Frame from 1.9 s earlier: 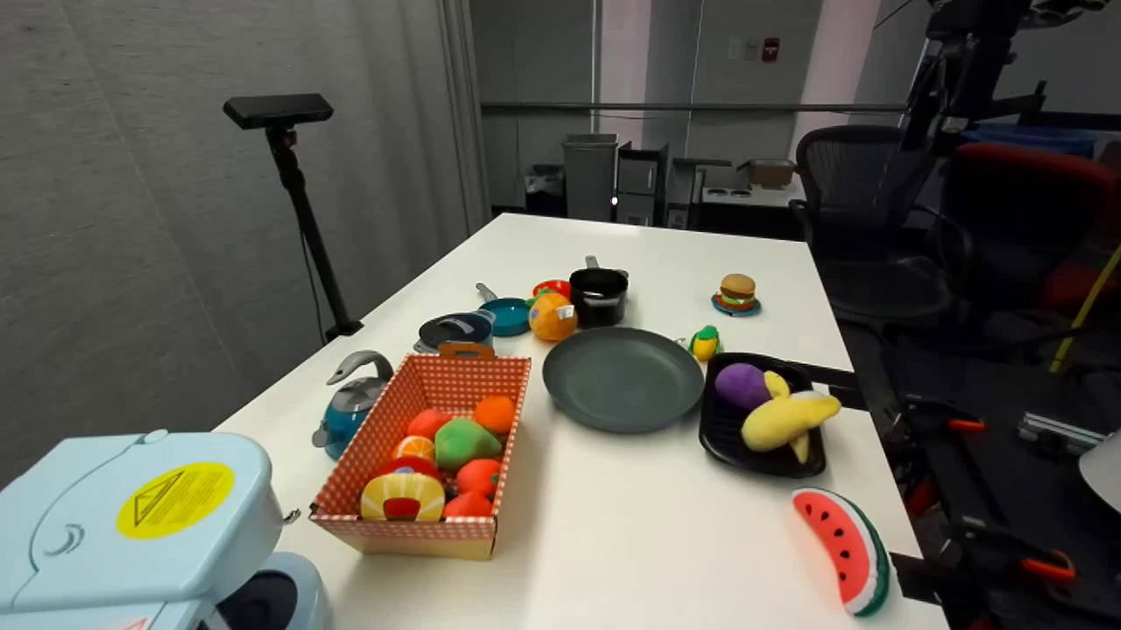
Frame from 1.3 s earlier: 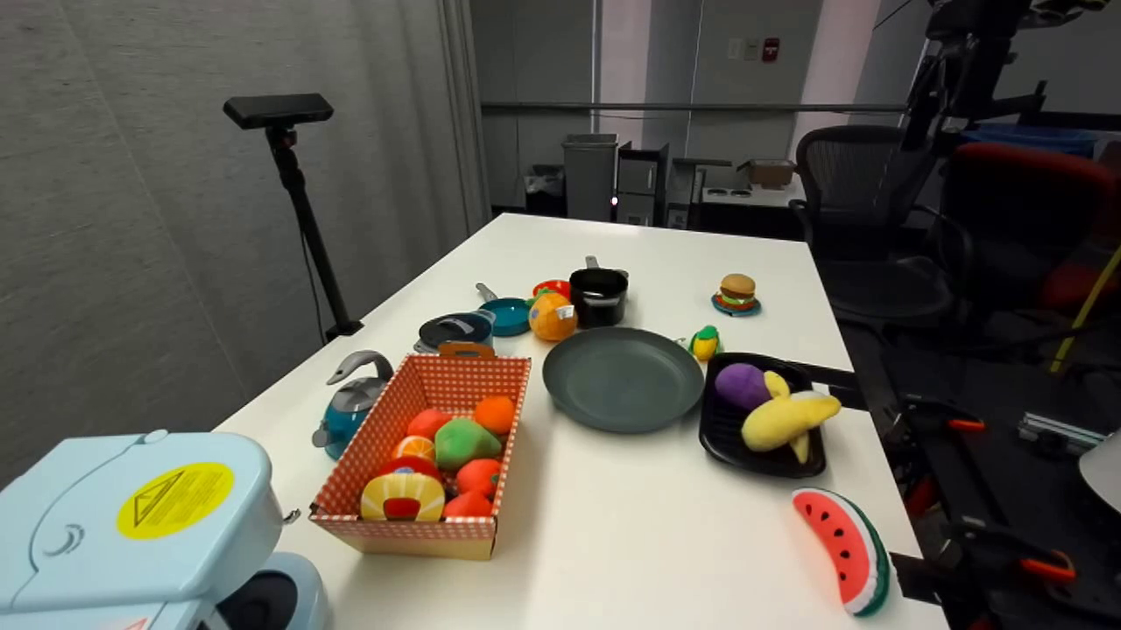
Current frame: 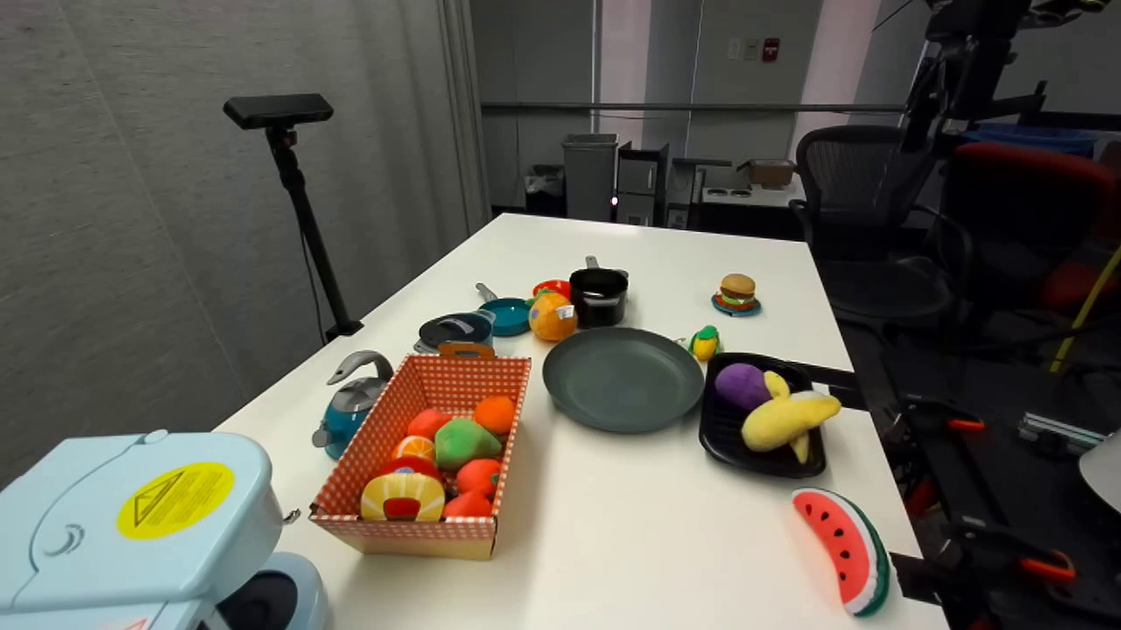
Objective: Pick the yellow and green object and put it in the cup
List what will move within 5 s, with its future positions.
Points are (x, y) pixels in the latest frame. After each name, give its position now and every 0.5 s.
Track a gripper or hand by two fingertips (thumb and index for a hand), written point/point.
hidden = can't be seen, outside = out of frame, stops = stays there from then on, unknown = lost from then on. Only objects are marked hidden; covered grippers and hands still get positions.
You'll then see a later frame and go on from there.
human hand: outside outside outside outside outside (1104, 221)/(1091, 248) (1083, 227)/(1071, 250) (1088, 236)/(1072, 258) (1075, 235)/(1059, 257) (1061, 234)/(1042, 257) (1049, 242)/(1028, 263)
gripper: (910, 153)/(936, 159) (907, 177)/(953, 186) (885, 212)/(938, 225) (838, 246)/(886, 267) (801, 276)/(839, 302) (766, 292)/(794, 319) (734, 295)/(752, 323) (722, 299)/(735, 325) (734, 313)/(764, 332) (709, 299)/(742, 318) (689, 304)/(724, 324)

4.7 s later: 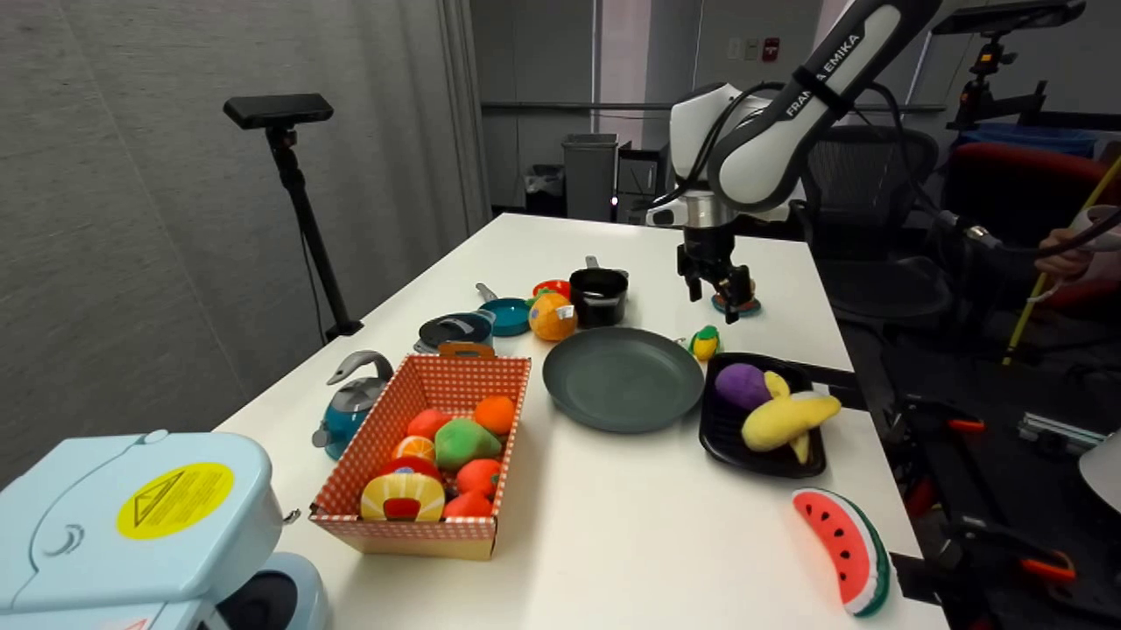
yellow and green plush toy: (704, 345) (704, 345) (704, 345) (704, 345) (704, 345) (703, 344) (697, 341) (692, 338) (689, 335) stops
human hand: (1058, 234)/(1037, 257) (1044, 246)/(1023, 266) (1031, 256)/(1011, 273) (1030, 256)/(1010, 273) (1029, 256)/(1009, 273) (1019, 256)/(1001, 274) (1027, 259)/(1006, 278) (1033, 263)/(1011, 282) (1031, 265)/(1009, 285) (1015, 268)/(994, 285) (1003, 270)/(982, 285)
gripper: (698, 298)/(731, 318) (689, 306)/(725, 326) (692, 316)/(730, 333) (699, 335)/(739, 350) (696, 333)/(737, 345) (683, 324)/(723, 335) (673, 322)/(711, 334) (665, 319)/(702, 331) stops

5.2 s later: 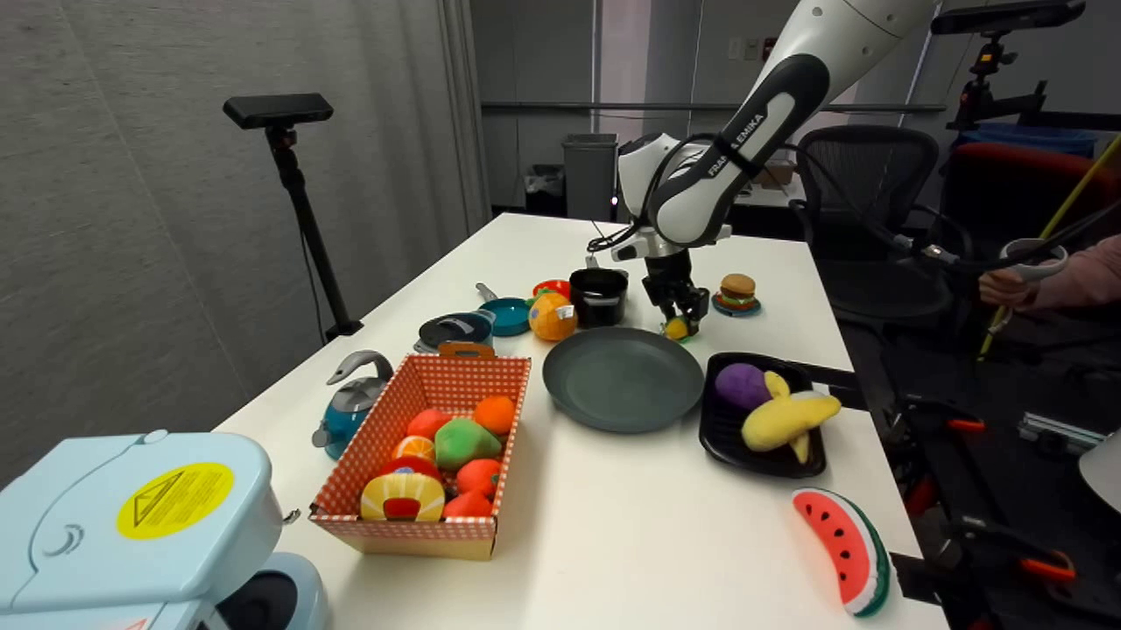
yellow and green plush toy: (680, 327) (679, 327) (678, 326) (668, 324) (657, 322) (646, 320) (638, 314) (644, 298) (665, 285) (644, 280) (616, 279)
human hand: (1002, 270)/(981, 285) (980, 251)/(966, 268) (969, 229)/(956, 250) (977, 203)/(966, 224) (987, 179)/(976, 201) (1011, 172)/(995, 197) (1046, 171)/(1025, 201) (1104, 190)/(1078, 226) (1059, 193)/(1040, 222) (1007, 178)/(991, 204) (977, 173)/(965, 197)
gripper: (673, 322)/(694, 330) (676, 322)/(692, 330) (676, 321)/(688, 331) (670, 320)/(676, 332) (660, 316)/(661, 329) (652, 315)/(649, 328) (640, 314)/(636, 327) (646, 293)/(644, 305) (673, 284)/(674, 295) (646, 276)/(646, 289) (616, 276)/(614, 288)

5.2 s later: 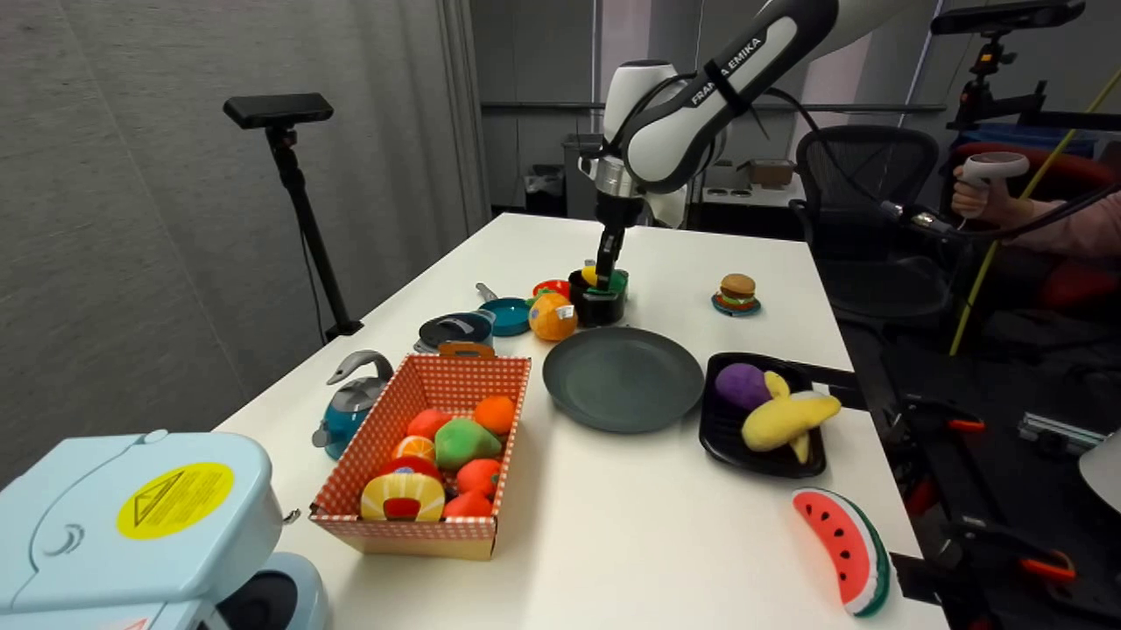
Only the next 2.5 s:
human hand: (965, 171)/(955, 194) (962, 171)/(953, 194) (960, 168)/(967, 198) (1030, 183)/(1049, 212) outside outside
gripper: (608, 275)/(603, 287) (597, 267)/(590, 279) (601, 263)/(589, 281) (617, 263)/(604, 284) (679, 258)/(671, 277) (754, 257)/(755, 277)

